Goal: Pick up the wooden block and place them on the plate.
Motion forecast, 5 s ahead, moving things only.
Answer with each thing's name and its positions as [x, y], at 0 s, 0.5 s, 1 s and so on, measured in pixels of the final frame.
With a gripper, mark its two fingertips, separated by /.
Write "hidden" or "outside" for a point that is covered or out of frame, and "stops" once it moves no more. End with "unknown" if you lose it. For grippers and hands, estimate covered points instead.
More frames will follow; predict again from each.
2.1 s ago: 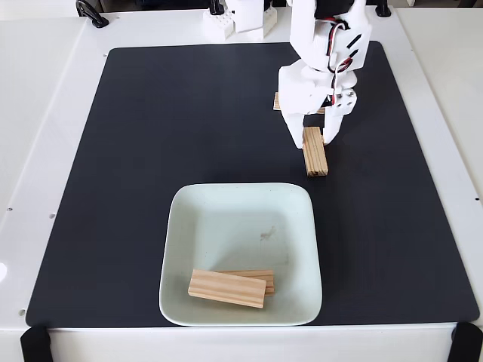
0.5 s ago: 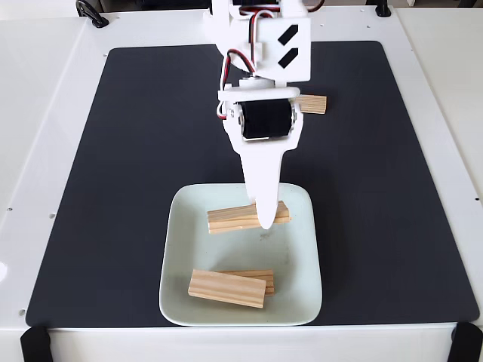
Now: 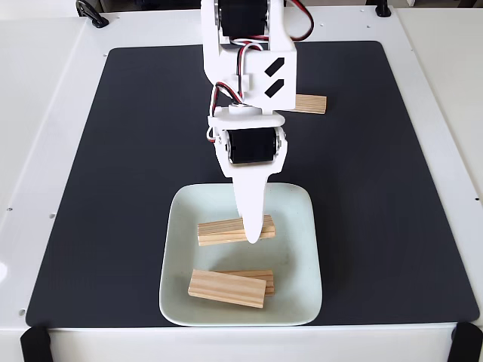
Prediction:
wooden block: [236, 230] [229, 230] [237, 238] [227, 239] stops
gripper: [250, 228]/[253, 236] [242, 228]/[243, 236] [251, 236]/[253, 245] [241, 237]/[243, 247] [242, 230]/[248, 264] [278, 140]/[300, 152] [281, 74]/[302, 99] [283, 66]/[283, 66] [291, 68]/[291, 68] [287, 82]/[287, 82] [300, 93]/[300, 93]

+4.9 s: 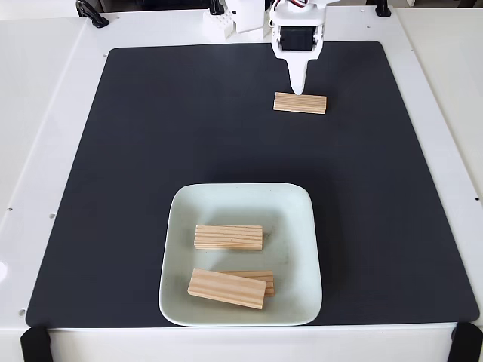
wooden block: [300, 103] [300, 103] [300, 103] [300, 103] [300, 103] [300, 104] [300, 106] [304, 102] [258, 95] [224, 152] [220, 192]
gripper: [298, 93]/[298, 93] [295, 85]/[294, 92] [297, 85]/[295, 108] [297, 90]/[295, 114] [296, 96]/[294, 120] [298, 100]/[295, 124] [299, 103]/[298, 112] [302, 99]/[301, 107] [257, 90]/[257, 95] [227, 163]/[225, 168] [207, 230]/[206, 237]

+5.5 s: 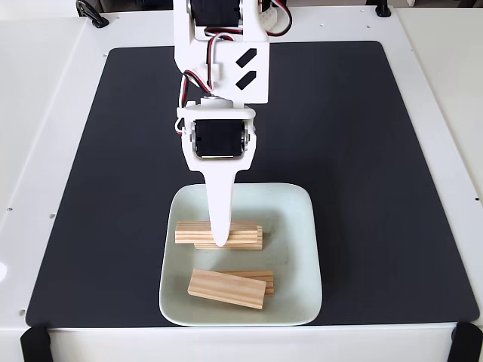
wooden block: [217, 232] [226, 239] [226, 238] [226, 248] [226, 257] stops
gripper: [220, 232]/[221, 239] [229, 237]/[230, 245] [229, 238]/[230, 246] [238, 238]/[240, 246] [227, 236]/[219, 271] [240, 207]/[237, 231] [266, 113]/[266, 113] [266, 18]/[266, 18] outside [256, 28]/[256, 28] [244, 83]/[244, 83]

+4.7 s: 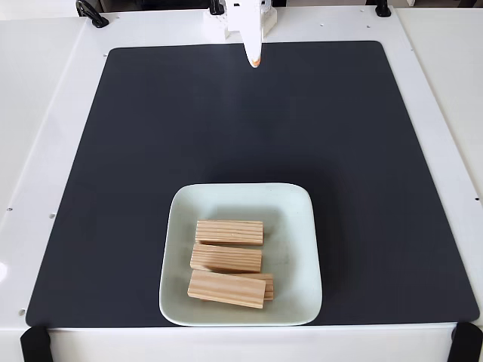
gripper: [254, 65]/[254, 65] [244, 83]/[244, 83] stops

